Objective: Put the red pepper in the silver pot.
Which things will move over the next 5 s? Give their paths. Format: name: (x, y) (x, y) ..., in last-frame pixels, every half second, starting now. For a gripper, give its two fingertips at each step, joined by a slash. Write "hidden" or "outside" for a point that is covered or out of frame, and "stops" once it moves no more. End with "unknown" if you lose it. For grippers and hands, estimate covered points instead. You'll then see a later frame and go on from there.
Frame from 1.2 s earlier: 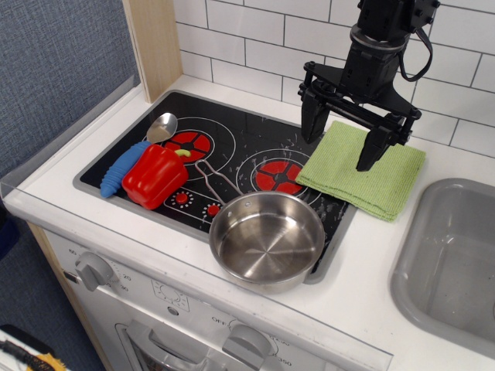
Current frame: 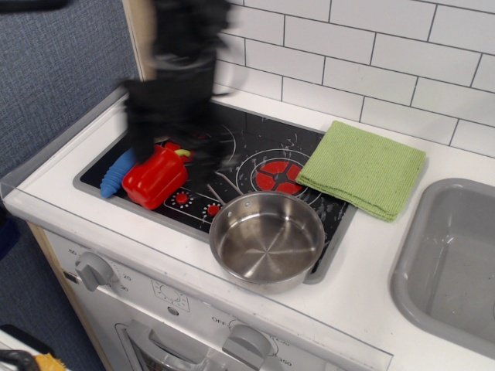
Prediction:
red pepper: (155, 176) (155, 176) (155, 176) (157, 176) (196, 149) (246, 131) (301, 172) (292, 195) (288, 217) (284, 237) (285, 243)
black gripper: (142, 161)/(200, 179) (98, 179)/(152, 199) (111, 178)/(160, 196) (130, 173)/(176, 192) (171, 146)/(218, 167) (221, 126)/(271, 151) (273, 166)/(324, 197) (263, 188)/(314, 221) (260, 201)/(312, 237) (254, 195)/(309, 231) (247, 178)/(305, 209)

